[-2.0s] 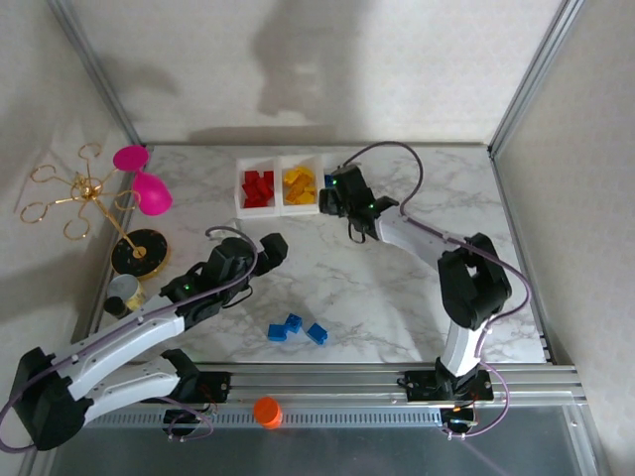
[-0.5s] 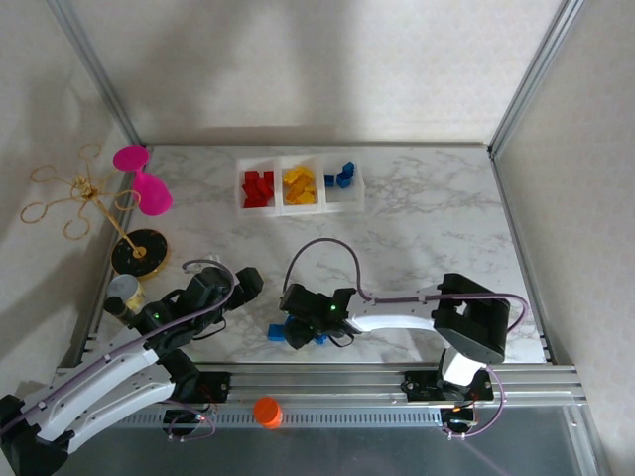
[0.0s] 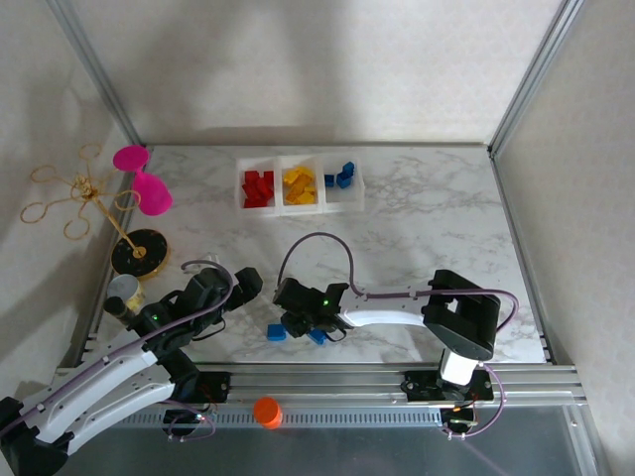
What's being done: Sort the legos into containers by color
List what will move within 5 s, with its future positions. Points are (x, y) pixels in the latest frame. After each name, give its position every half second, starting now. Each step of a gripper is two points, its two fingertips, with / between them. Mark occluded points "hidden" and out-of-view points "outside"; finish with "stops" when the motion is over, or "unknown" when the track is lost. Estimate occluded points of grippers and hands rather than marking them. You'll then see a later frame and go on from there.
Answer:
robot's left gripper: (225, 292)/(254, 275) (227, 291)/(256, 275) (246, 262)/(276, 250) (257, 248)/(287, 237) (250, 248)/(280, 237) (227, 271)/(257, 257) (218, 284)/(249, 268) (214, 287)/(245, 270) (212, 288)/(242, 271) (209, 288)/(240, 270) (218, 271)/(249, 254)
robot's right gripper: (291, 322)/(304, 312) (297, 291)/(307, 286) (329, 194)/(340, 193) (337, 162)/(355, 163) (319, 190)/(345, 188) (296, 289)/(322, 275) (277, 336)/(299, 313) (267, 342)/(286, 316) (272, 337)/(285, 318) (275, 324)/(282, 315) (307, 225)/(317, 222)

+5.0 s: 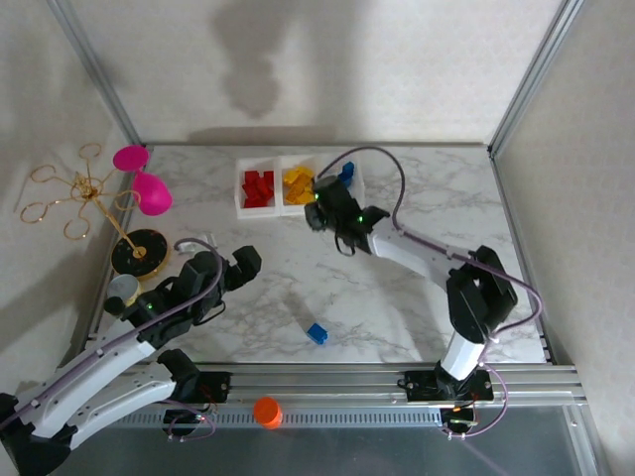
blue lego brick: (316, 333) (316, 333) (316, 333) (316, 333) (316, 333) hidden hidden hidden hidden (334, 181) (334, 181)
robot's left gripper: (221, 267)/(251, 251) (237, 250)/(267, 236) (236, 248)/(266, 234) (230, 271)/(260, 258) (228, 287)/(257, 272) (228, 289)/(256, 273) (229, 289)/(257, 273) (242, 266)/(271, 252) (253, 248)/(284, 234) (241, 236)/(274, 223) (163, 240)/(197, 221)
robot's right gripper: (312, 211)/(322, 209) (335, 171)/(348, 171) (323, 180)/(346, 179) (306, 270)/(335, 259) (307, 344)/(332, 325) (310, 338)/(325, 328) (313, 320)/(323, 315) (326, 213)/(336, 212) (332, 171)/(343, 171) (341, 165)/(374, 165) (434, 218)/(467, 230)

